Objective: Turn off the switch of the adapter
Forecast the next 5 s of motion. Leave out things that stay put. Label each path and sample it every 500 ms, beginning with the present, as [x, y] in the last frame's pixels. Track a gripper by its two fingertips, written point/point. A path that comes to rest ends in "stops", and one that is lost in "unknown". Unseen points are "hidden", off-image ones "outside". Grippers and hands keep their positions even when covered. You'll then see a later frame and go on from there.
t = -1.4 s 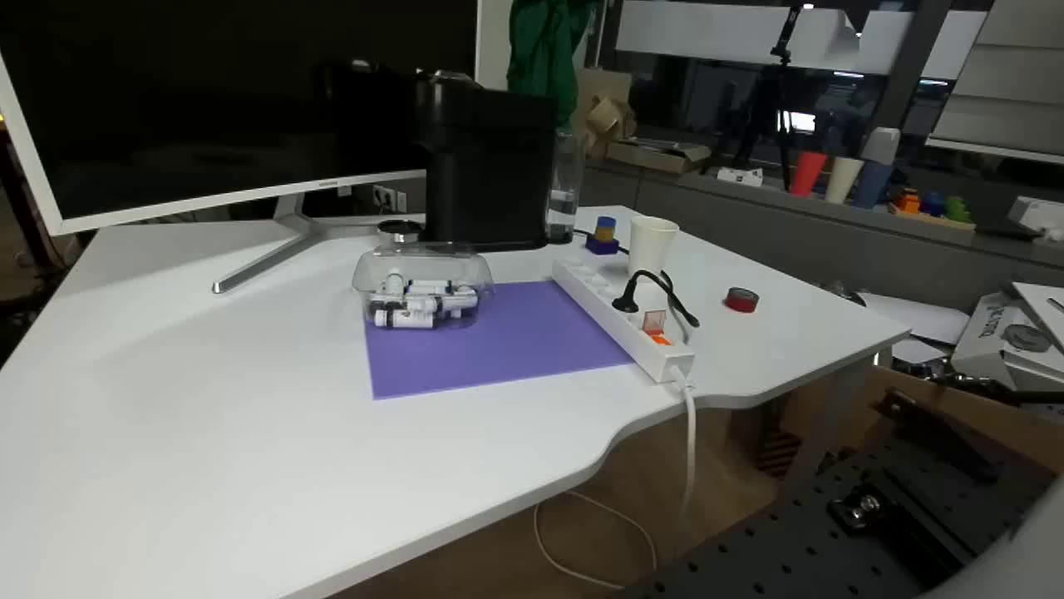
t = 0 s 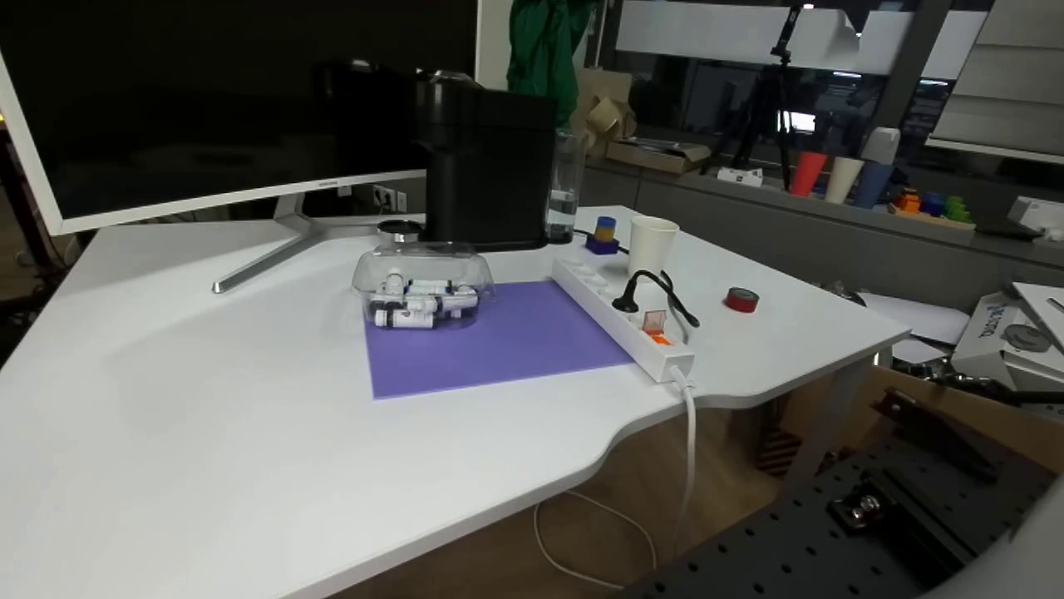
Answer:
gripper: outside [697, 124]/[626, 123] [728, 229]/[673, 233] [722, 259]/[702, 260] [713, 262]/[711, 262] [703, 285]/[702, 285] [688, 310]/[687, 310] [681, 325]/[680, 325] [670, 335]/[669, 335] [664, 338]/[663, 338] [655, 338]/[654, 338]

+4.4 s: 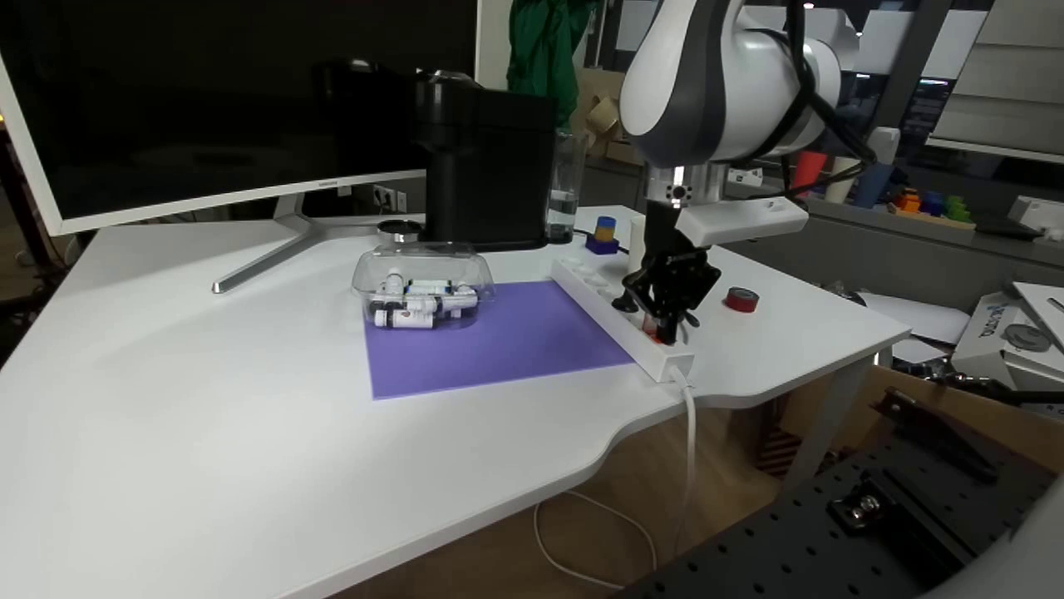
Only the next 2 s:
gripper: [665, 338]/[664, 339] [655, 338]/[655, 338] [652, 336]/[651, 336] [648, 285]/[638, 287] [688, 227]/[639, 229]

